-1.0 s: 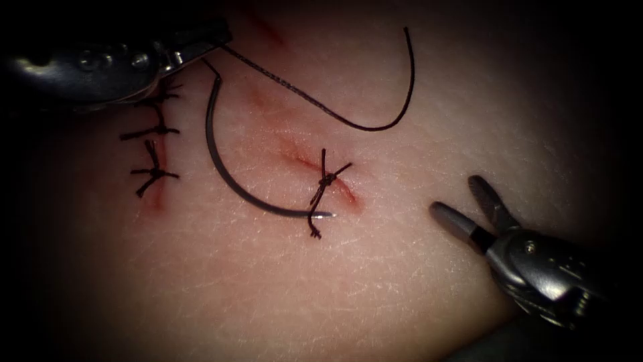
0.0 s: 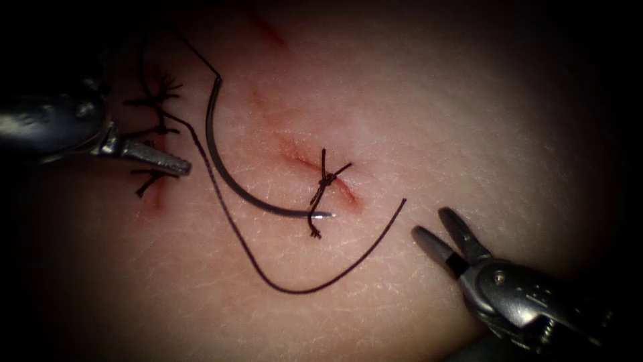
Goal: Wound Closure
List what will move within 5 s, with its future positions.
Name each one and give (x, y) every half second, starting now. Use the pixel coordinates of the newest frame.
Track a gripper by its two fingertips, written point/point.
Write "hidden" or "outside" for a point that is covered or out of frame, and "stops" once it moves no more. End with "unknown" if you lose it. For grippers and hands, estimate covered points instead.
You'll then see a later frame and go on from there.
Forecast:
long black suture thread: (225, 205) (225, 205) (225, 205) (224, 205) (218, 203) (219, 204) (214, 206) stops
left gripper: (190, 166)/(188, 172) (218, 164)/(231, 236) (247, 162)/(275, 301) (331, 155)/(359, 263) (321, 185)/(334, 244) (326, 207)/(332, 234) (316, 210)/(327, 261) (320, 221)/(322, 230) (320, 216)/(321, 226) (327, 219)/(327, 230) (335, 235)/(335, 244)
right gripper: (442, 209)/(414, 229) (448, 201)/(415, 227) (454, 193)/(417, 224) (469, 173)/(415, 220) (442, 173)/(386, 223) (424, 173)/(368, 224) (423, 174)/(366, 225) (403, 172)/(353, 227) (350, 175)/(328, 240) (308, 174)/(298, 242) (291, 153)/(278, 217)

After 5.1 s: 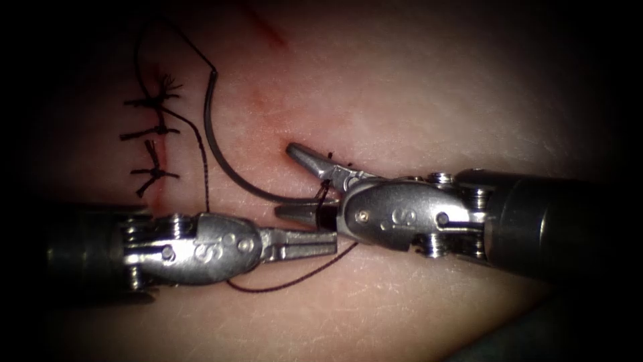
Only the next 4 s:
curved suture needle: (235, 171) (235, 171) (243, 164) (248, 159) stops
short black suture piece: (318, 221) (318, 223) (314, 226) (278, 244) (199, 271) (129, 278) (119, 262) (109, 262) (109, 262)
left gripper: (337, 238)/(337, 247) (334, 239)/(334, 248) (330, 242)/(330, 251) (291, 254)/(291, 266) (205, 278)/(205, 293) (132, 290)/(132, 303) (114, 281)/(114, 289) (80, 284)/(80, 290) (147, 196)/(160, 295)
right gripper: (288, 148)/(275, 211) (270, 149)/(258, 212) (263, 166)/(257, 196) (336, 166)/(320, 208) (431, 162)/(399, 235) (450, 177)/(418, 247) (443, 192)/(412, 260) (446, 204)/(413, 271) (453, 194)/(418, 268)

